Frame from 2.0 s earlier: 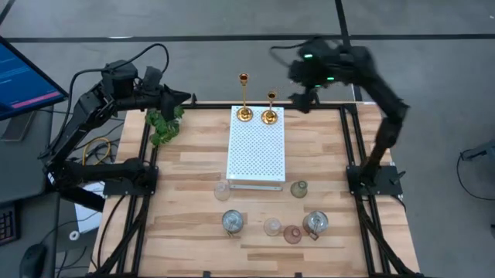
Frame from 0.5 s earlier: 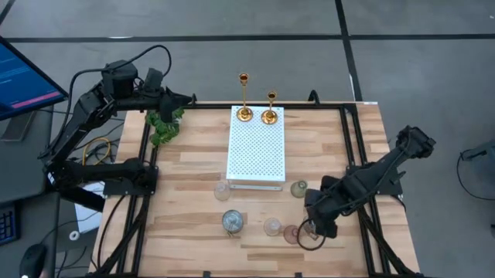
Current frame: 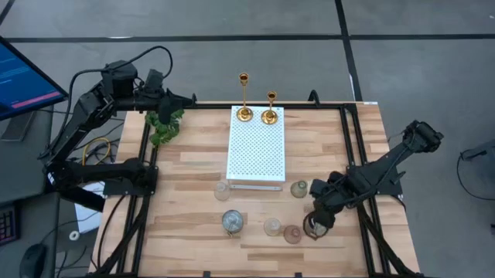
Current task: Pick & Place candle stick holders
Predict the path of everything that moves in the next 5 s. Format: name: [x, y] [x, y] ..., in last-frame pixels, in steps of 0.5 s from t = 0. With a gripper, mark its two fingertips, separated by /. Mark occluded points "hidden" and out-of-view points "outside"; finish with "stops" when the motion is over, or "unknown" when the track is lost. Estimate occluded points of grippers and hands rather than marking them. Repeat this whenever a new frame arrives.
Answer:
green glass candle holder: [299, 189] [299, 189] [299, 189] [299, 189] [299, 189] [299, 188] [304, 181] [305, 159] [287, 140] [263, 132] [253, 138]
right gripper: [309, 207]/[319, 219] [306, 189]/[312, 207] [302, 174]/[304, 193] [299, 176]/[301, 194] [299, 179]/[300, 192] [299, 181]/[301, 189] [304, 174]/[305, 181] [306, 151]/[306, 158] [289, 132]/[288, 139] [264, 124]/[262, 131] [253, 130]/[252, 137]

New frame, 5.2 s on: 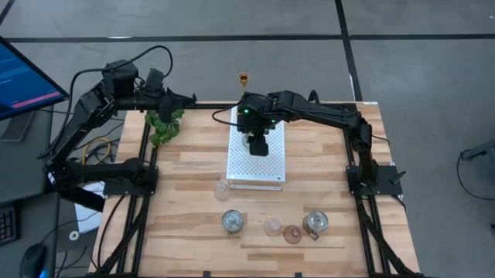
green glass candle holder: [250, 140] [245, 140] [244, 143] [244, 143] [244, 143] [244, 141] [244, 139] [244, 137] [241, 130] stops
left gripper: [194, 100]/[193, 101] [194, 100]/[193, 101] [194, 100]/[193, 101] [194, 100]/[193, 101] [194, 100]/[193, 101] [194, 100]/[193, 101] [194, 100]/[193, 101] [194, 100]/[193, 101] [194, 100]/[193, 101] [192, 110]/[191, 111] [188, 140]/[187, 141]
right gripper: [251, 131]/[249, 138] [246, 131]/[244, 138] [244, 128]/[241, 145] [249, 133]/[248, 144] [254, 139]/[254, 142] [252, 138]/[252, 141] [249, 136]/[249, 139] [245, 134]/[245, 137] [241, 136]/[241, 138] [255, 143]/[255, 145] [283, 143]/[283, 146]

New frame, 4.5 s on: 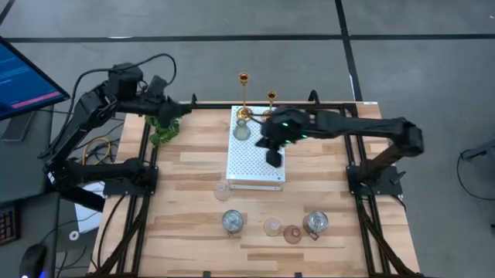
left gripper: [192, 110]/[191, 111] [188, 140]/[187, 141] [184, 161]/[183, 163] [180, 171]/[179, 172] [178, 176]/[177, 178] [179, 176]/[178, 177] [180, 175]/[179, 177] stops
right gripper: [255, 143]/[255, 145] [283, 143]/[283, 146] [298, 155]/[300, 160] [294, 185]/[301, 195] [291, 206]/[300, 219] [289, 214]/[299, 227] [287, 222]/[297, 235] [286, 225]/[296, 238] [287, 226]/[296, 238] [288, 227]/[295, 237] [290, 230]/[295, 236]

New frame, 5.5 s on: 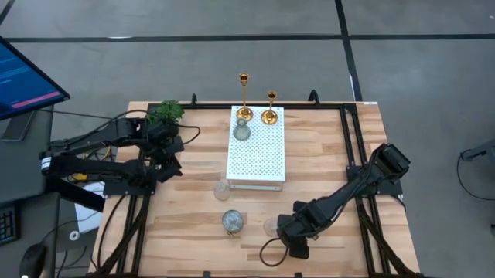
pink glass candle holder: hidden hidden [299, 214] hidden [268, 134] stops
right gripper: [290, 230]/[295, 236] [291, 225]/[295, 230] [298, 198]/[301, 205] [295, 154]/[296, 161] [273, 131]/[272, 138] [268, 127]/[267, 134] [268, 127]/[267, 134] [270, 123]/[266, 137] [268, 120]/[263, 137] [281, 124]/[276, 141] [299, 169]/[305, 186]

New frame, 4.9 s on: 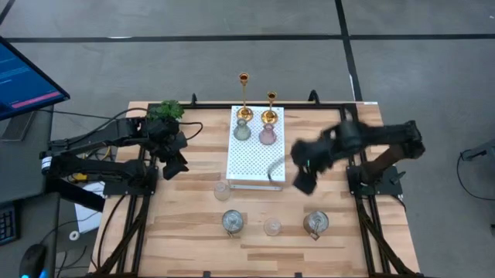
glass jar with metal lid: [316, 224] [316, 224] [316, 224] [316, 224] [315, 225] [314, 214] [303, 184] [283, 154] [249, 152] [238, 155] [240, 155]
right gripper: [297, 159]/[302, 177] [306, 208]/[316, 222] [308, 211]/[318, 225] [310, 215]/[318, 226] [310, 219]/[315, 225] [310, 208]/[314, 214] [301, 177]/[303, 183] [283, 145]/[282, 151] [249, 143]/[248, 148] [238, 145]/[236, 151] [239, 146]/[237, 152]

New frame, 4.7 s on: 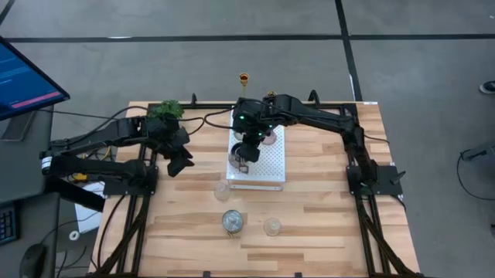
glass jar with metal lid: [240, 157] [240, 154] [243, 152] [244, 151] [244, 151] [244, 151] [243, 149] [242, 142] stops
left gripper: [194, 164]/[193, 166] [194, 164]/[193, 166] [195, 164]/[194, 165] [195, 164]/[194, 165] [195, 164]/[194, 165] [195, 164]/[194, 165] [195, 164]/[194, 165] [195, 164]/[194, 165] [195, 165]/[194, 167] [194, 178]/[192, 180] [211, 203]/[203, 213]
right gripper: [239, 148]/[237, 153] [240, 145]/[237, 151] [241, 140]/[237, 151] [242, 142]/[239, 154] [242, 146]/[241, 159] [243, 153]/[243, 159] [242, 155]/[242, 157] [246, 151]/[246, 154] [274, 167]/[275, 169] [298, 178]/[299, 181] [318, 169]/[321, 174]

